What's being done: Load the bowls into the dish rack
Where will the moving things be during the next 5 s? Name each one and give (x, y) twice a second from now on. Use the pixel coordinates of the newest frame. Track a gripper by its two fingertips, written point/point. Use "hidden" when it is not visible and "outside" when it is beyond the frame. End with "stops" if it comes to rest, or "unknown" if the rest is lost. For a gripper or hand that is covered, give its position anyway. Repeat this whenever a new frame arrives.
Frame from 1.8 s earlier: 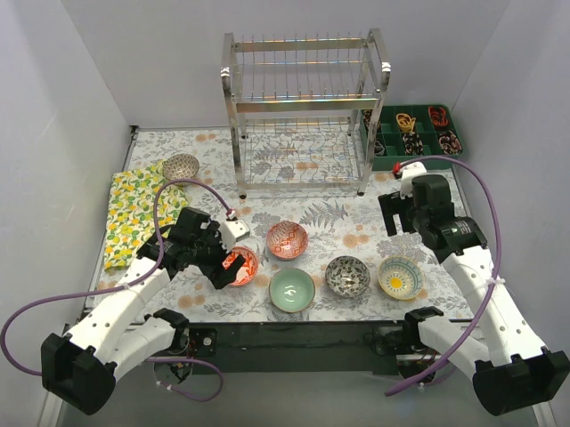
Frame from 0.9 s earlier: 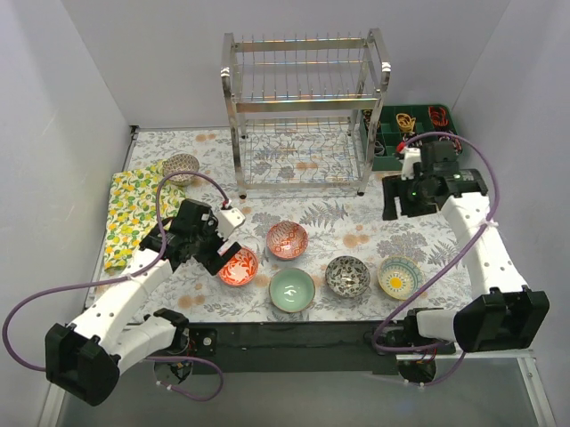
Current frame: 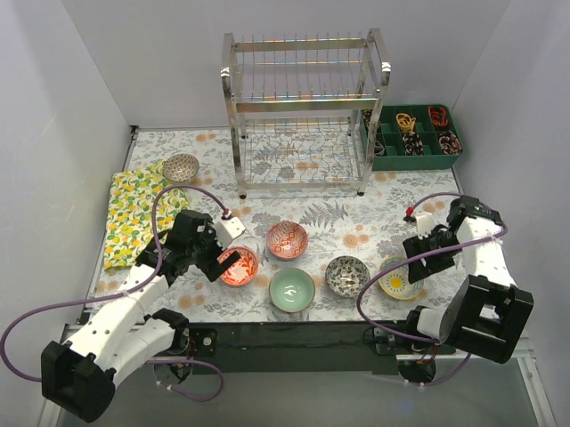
yellow and teal patterned bowl: (400, 278) (400, 278) (400, 278) (398, 282) (388, 236) (345, 212) (324, 195) (320, 176) (330, 155) (343, 132) (346, 127)
robot's left gripper: (206, 241)/(225, 266) (209, 242)/(228, 267) (209, 245)/(228, 270) (210, 245)/(230, 268) (212, 238)/(233, 261) (194, 227)/(224, 242) (179, 223)/(211, 234) (180, 232)/(212, 242) (182, 235)/(213, 247) (185, 236)/(216, 249) (189, 221)/(220, 232)
robot's right gripper: (409, 280)/(424, 273) (411, 276)/(423, 272) (413, 277)/(420, 275) (416, 276)/(416, 276) (421, 222)/(421, 222) (373, 183)/(373, 183) (333, 183)/(333, 183) (325, 167)/(325, 167) (329, 147)/(329, 147) (341, 127)/(341, 127) (344, 122)/(344, 122)

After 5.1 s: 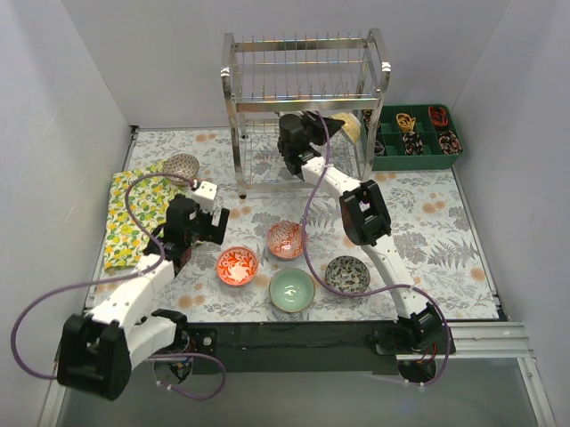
robot's left gripper: (192, 216)/(222, 225) (201, 172)/(232, 176) (214, 167)/(243, 174) (218, 170)/(246, 178) (219, 169)/(247, 177) (219, 170)/(247, 178) (211, 173)/(241, 183) (197, 183)/(229, 194) (188, 194)/(221, 206) (189, 198)/(221, 211) (192, 201)/(222, 215)
robot's right gripper: (343, 122)/(343, 122) (342, 118)/(342, 118) (348, 121)/(348, 121) (341, 129)/(341, 129) (336, 130)/(340, 129) (333, 123)/(340, 121) (324, 150)/(326, 147) (327, 163)/(330, 159) (310, 205)/(323, 184) (353, 237)/(375, 229) (363, 268)/(376, 266)

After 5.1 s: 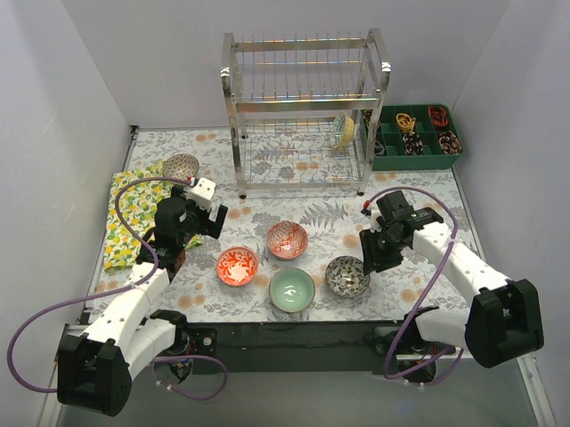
black floral bowl with pink exterior: (347, 277) (347, 277) (345, 268) (332, 224) (326, 191) (325, 177) (324, 173) hidden (320, 141) (322, 135) (326, 130)
robot's left gripper: (192, 201)/(222, 215) (191, 199)/(222, 213) (190, 203)/(221, 217) (188, 201)/(220, 214) (195, 195)/(226, 206) (204, 186)/(234, 195) (214, 180)/(242, 188) (221, 169)/(248, 175) (224, 170)/(250, 175) (233, 170)/(252, 173) (237, 166)/(245, 167)
robot's right gripper: (364, 272)/(375, 270) (363, 271)/(371, 270) (364, 270)/(364, 270) (348, 215)/(348, 215) (344, 180)/(344, 180) (342, 162)/(342, 162) (337, 161)/(337, 161) (337, 154)/(337, 154) (326, 140)/(326, 140) (326, 128)/(326, 128) (328, 124)/(328, 124)

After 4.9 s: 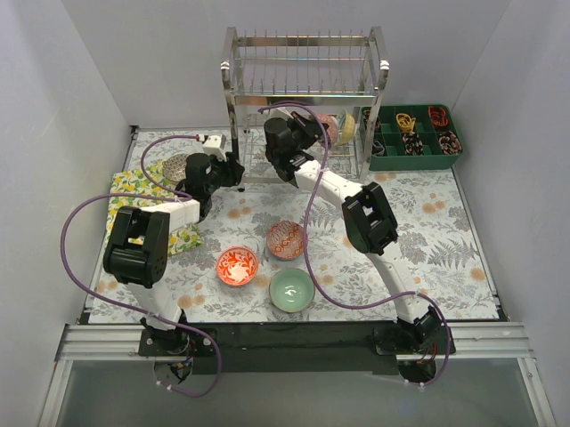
robot's left gripper: (236, 167)/(245, 168) (240, 162)/(254, 164) (241, 165)/(247, 166) (239, 172)/(245, 173) (243, 171)/(250, 172) (244, 173)/(250, 174) (245, 174)/(251, 175) (247, 184)/(256, 186) (242, 184)/(259, 187) (230, 189)/(258, 195) (211, 194)/(241, 203)
robot's right gripper: (328, 125)/(328, 125) (329, 124)/(329, 124) (330, 122)/(330, 122) (324, 128)/(324, 128) (320, 123)/(320, 123) (326, 127)/(326, 127) (329, 127)/(329, 127) (323, 129)/(327, 128) (313, 135)/(317, 131) (324, 133)/(326, 127) (323, 174)/(321, 166)

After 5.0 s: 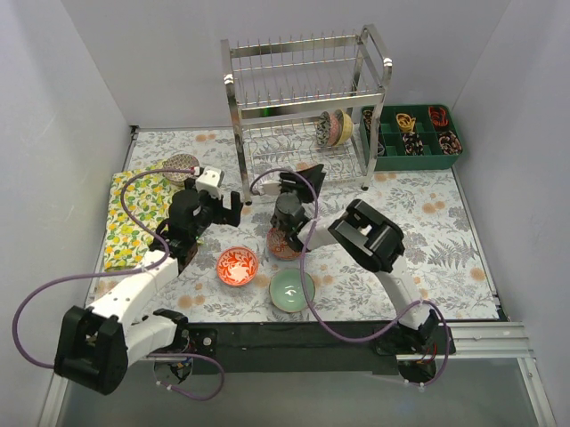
robot's left gripper: (212, 194)/(243, 203) (197, 210)/(229, 221) (189, 215)/(221, 225) (174, 207)/(210, 214) (169, 201)/(206, 208) (168, 199)/(205, 207) (185, 203)/(218, 218) (192, 197)/(222, 212) (182, 157)/(204, 169) (187, 162)/(199, 170) (189, 169)/(197, 174)
robot's right gripper: (323, 172)/(321, 164) (327, 183)/(327, 175) (279, 162)/(285, 153) (247, 144)/(268, 134) (232, 176)/(274, 158) (255, 126)/(324, 110) (231, 172)/(285, 133) (269, 194)/(302, 160) (300, 203)/(327, 182) (304, 197)/(331, 179) (303, 196)/(329, 179)

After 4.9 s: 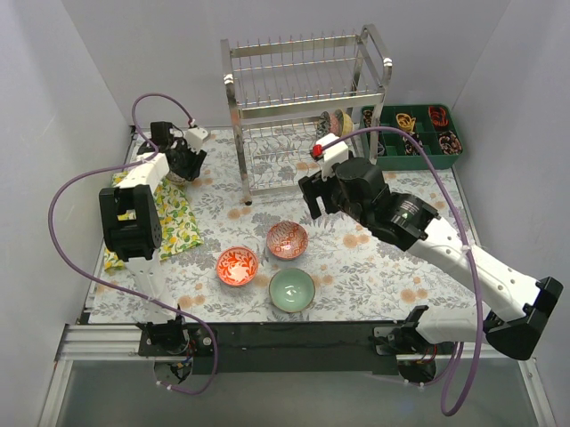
brown lattice patterned bowl: (181, 168) (181, 168) hidden hidden (236, 199) hidden hidden hidden hidden hidden hidden
robot's left gripper: (190, 169)/(199, 175) (189, 175)/(195, 179) (191, 177)/(193, 179) (191, 164)/(194, 165) (239, 211)/(240, 213) (275, 220)/(276, 222) (291, 196)/(293, 198) (314, 181)/(316, 182) (320, 172)/(322, 174) (319, 163)/(322, 164) (318, 144)/(320, 145)
robot's right gripper: (304, 195)/(331, 179) (301, 196)/(327, 180) (303, 195)/(327, 178) (331, 178)/(357, 163) (401, 162)/(434, 156) (421, 169)/(453, 166) (422, 172)/(454, 171) (423, 175)/(453, 174) (418, 176)/(446, 175) (414, 179)/(441, 178) (408, 187)/(434, 186)

